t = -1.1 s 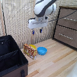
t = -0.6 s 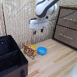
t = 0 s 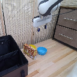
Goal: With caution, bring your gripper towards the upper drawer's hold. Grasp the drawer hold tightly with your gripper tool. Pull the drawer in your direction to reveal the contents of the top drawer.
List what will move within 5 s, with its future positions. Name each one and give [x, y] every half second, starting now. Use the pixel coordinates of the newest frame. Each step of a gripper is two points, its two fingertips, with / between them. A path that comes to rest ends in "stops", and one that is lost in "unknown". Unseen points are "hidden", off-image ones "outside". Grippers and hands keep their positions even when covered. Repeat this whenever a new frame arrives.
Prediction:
gripper: [45, 28]/[39, 31] [47, 26]/[42, 30] [48, 26]/[44, 30] [49, 25]/[45, 30] [49, 22]/[45, 28] [52, 19]/[49, 25] [58, 18]/[55, 25] [62, 17]/[58, 24] [65, 16]/[62, 23] [69, 16]/[67, 23] [74, 16]/[71, 23]

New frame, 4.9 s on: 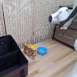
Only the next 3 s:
brown fabric drawer with silver handle: [70, 19] [70, 19] [70, 19] [67, 21] [64, 24] stops
gripper: [74, 16]/[72, 23] [74, 18]/[72, 23] [73, 19]/[73, 20] [67, 21]/[67, 22] [60, 24]/[60, 26] [59, 24]/[58, 28] [56, 24]/[55, 31]

